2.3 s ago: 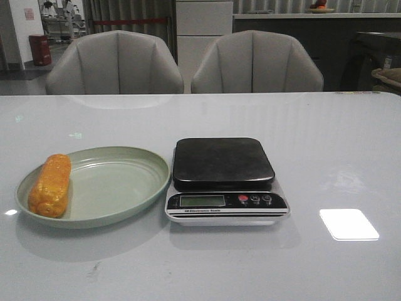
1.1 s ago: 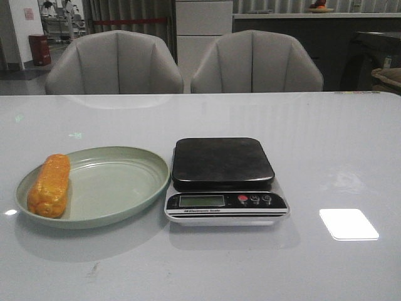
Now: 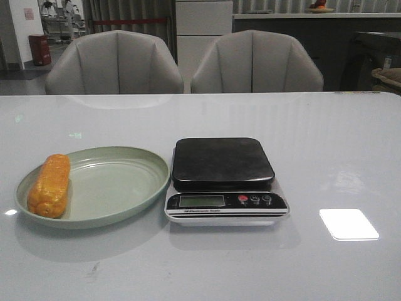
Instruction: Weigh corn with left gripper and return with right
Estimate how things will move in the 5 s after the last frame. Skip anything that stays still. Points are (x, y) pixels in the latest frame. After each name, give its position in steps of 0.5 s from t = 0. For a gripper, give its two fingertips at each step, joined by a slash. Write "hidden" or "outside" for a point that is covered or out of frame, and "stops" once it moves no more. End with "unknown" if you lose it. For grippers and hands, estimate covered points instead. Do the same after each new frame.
orange corn cob: (50, 186) (50, 186) (50, 186) (56, 184) (88, 166) (186, 120) (210, 145) (214, 154) stops
robot's left gripper: outside outside/(7, 123) (31, 173)/(79, 166) (46, 204)/(91, 196) (78, 178)/(100, 174) (191, 132)/(212, 128) (213, 169)/(246, 163) (204, 138)/(245, 132) (138, 62)/(182, 52) outside/(7, 8) outside

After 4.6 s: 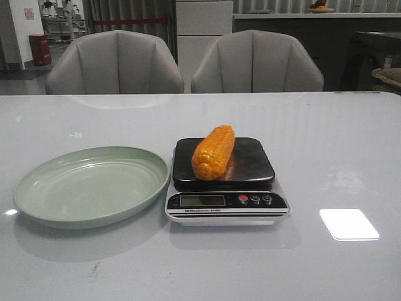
orange corn cob: (214, 154) (214, 154) (214, 154) (214, 154) (214, 154) (214, 154) (214, 154) (214, 154) (203, 151) (118, 146) (89, 183)
robot's right gripper: outside outside outside outside outside (378, 46)/outside (226, 84)/(278, 95) (187, 137)/(235, 145) (190, 169)/(223, 176) (92, 158)/(129, 167) (57, 190)/(108, 200)

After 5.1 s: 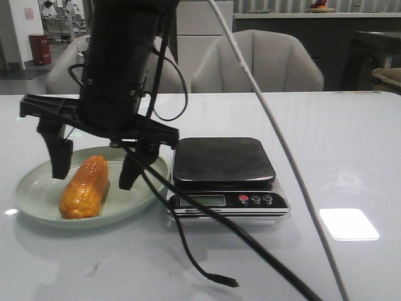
robot's right gripper: (63, 187)/(114, 197) (147, 90)/(198, 98) (330, 75)/(380, 88) outside outside outside stops

